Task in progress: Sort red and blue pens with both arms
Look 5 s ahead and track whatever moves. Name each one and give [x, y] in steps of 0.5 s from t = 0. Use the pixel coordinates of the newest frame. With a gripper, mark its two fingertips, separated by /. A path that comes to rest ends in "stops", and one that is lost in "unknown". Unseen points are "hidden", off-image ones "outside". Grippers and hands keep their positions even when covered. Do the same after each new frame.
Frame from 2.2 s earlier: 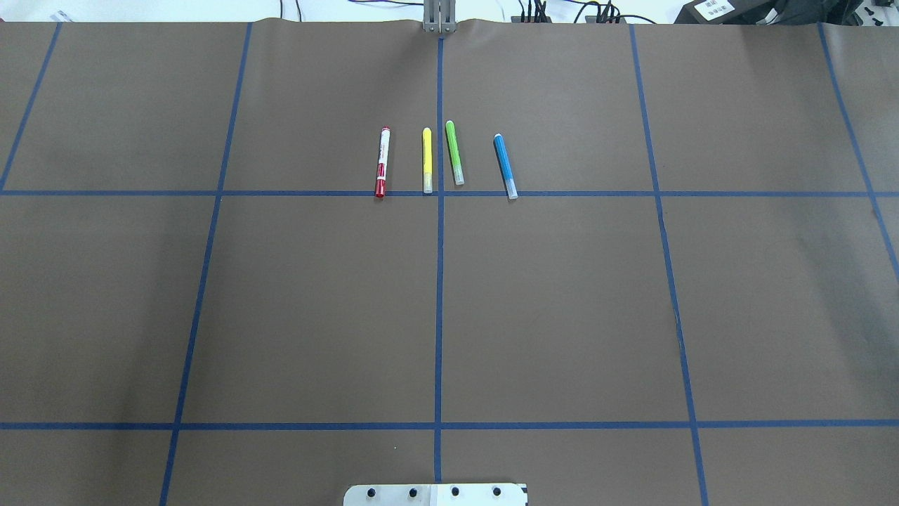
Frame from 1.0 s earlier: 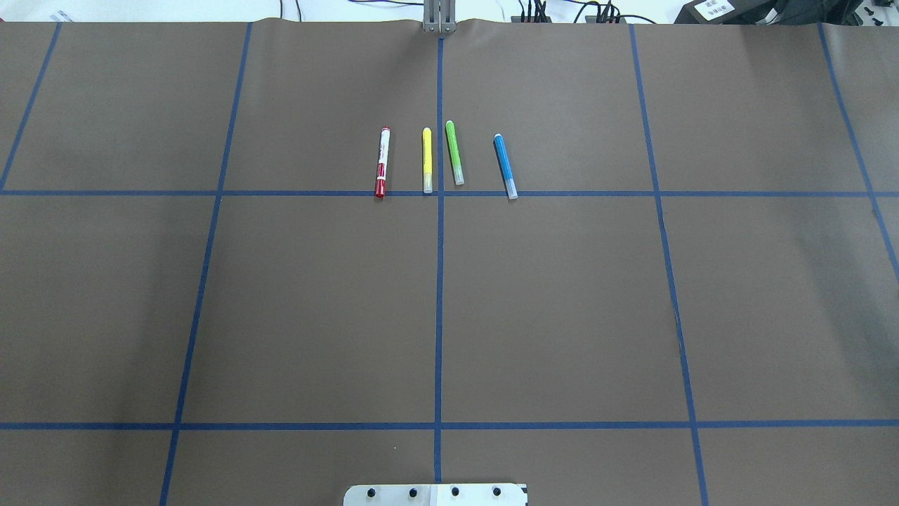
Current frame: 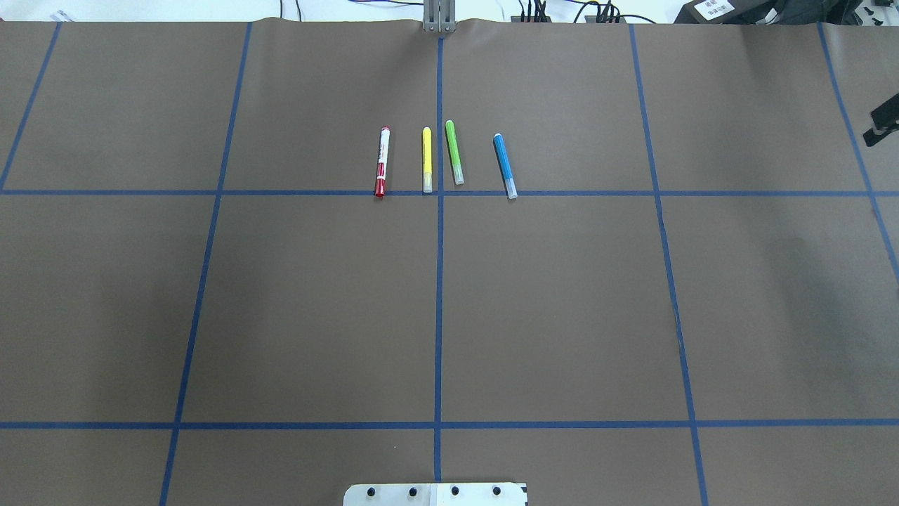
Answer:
red and white pen: [382, 163] [382, 163] [382, 163] [382, 163] [382, 163] [382, 163] [382, 163] [382, 163] [362, 142] [314, 119] [209, 102]
robot's left gripper: outside [86, 112]/[139, 123] [244, 133]/[294, 137] [311, 142]/[359, 146] [342, 159]/[387, 164] [354, 168]/[394, 172] [364, 174]/[394, 177] [372, 180]/[394, 182] [379, 172]/[387, 172] [322, 137]/[331, 136] [207, 123]/[217, 121]
robot's right gripper: [865, 142]/outside [755, 138]/[805, 126] [724, 140]/[775, 130] [712, 140]/[763, 131] [685, 133]/[735, 126] [670, 128]/[721, 121] [667, 126]/[718, 119] [668, 125]/[719, 119] [668, 126]/[719, 119] [629, 111]/[681, 107] [553, 117]/[603, 114]

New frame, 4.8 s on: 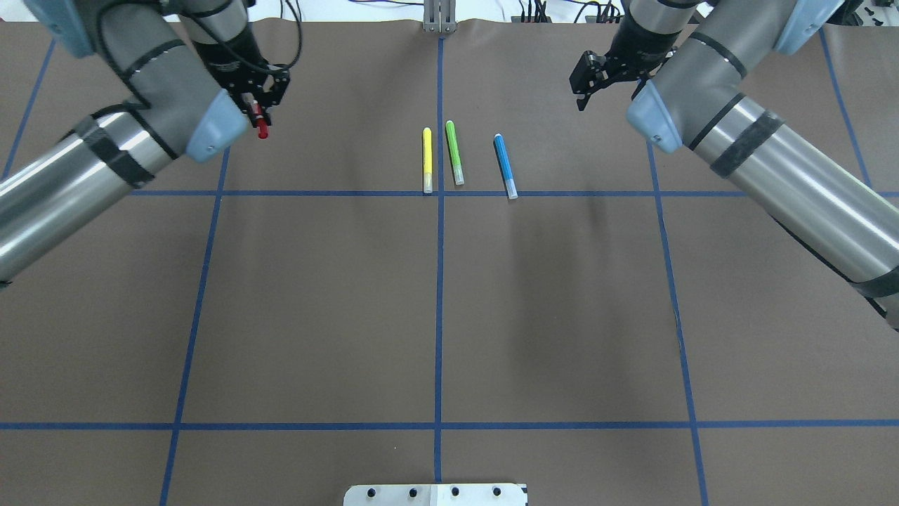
red and white pen: [253, 104] [160, 99] [142, 105] [131, 117] [126, 123] [125, 124] [122, 123] [110, 121] [103, 119] hidden hidden
blue pen: [506, 166] [506, 166] [506, 166] [506, 166] [506, 166] [506, 166] [507, 163] [513, 152] [533, 140] [575, 126] [597, 119]
robot's left gripper: [264, 127]/[274, 125] [166, 118]/[176, 116] [151, 123]/[161, 121] [131, 141]/[142, 139] [129, 143]/[139, 141] [127, 145]/[138, 143] [127, 145]/[138, 143] [127, 145]/[138, 143] [71, 142]/[82, 140] outside outside
robot's right gripper: [586, 110]/[636, 106] [527, 135]/[576, 131] [492, 169]/[540, 164] [482, 176]/[525, 171] [489, 181]/[527, 176] [497, 184]/[530, 180] [502, 184]/[523, 181] [506, 175]/[514, 174] [519, 153]/[528, 152] [561, 143]/[570, 143] [622, 129]/[632, 128]

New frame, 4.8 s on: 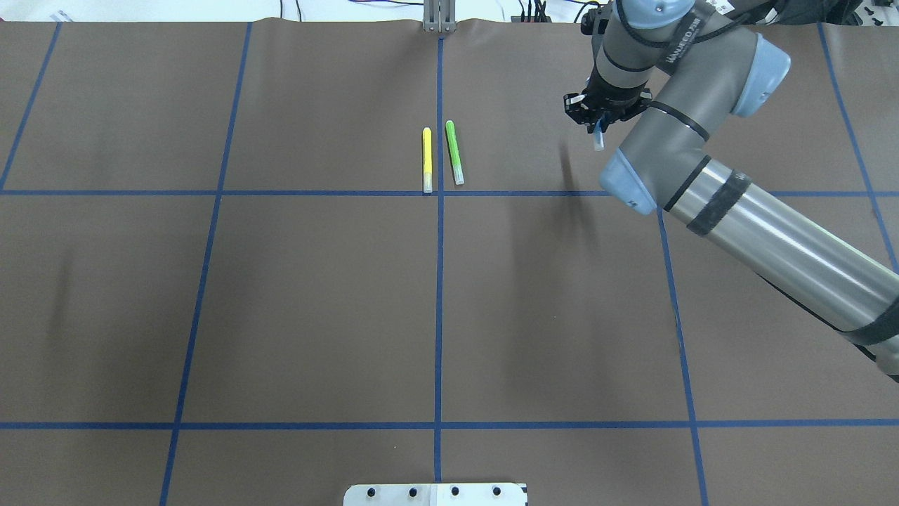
robot's right gripper: [588, 133]/[597, 132] [684, 129]/[694, 126] [818, 147]/[827, 141] outside outside outside outside outside outside outside outside

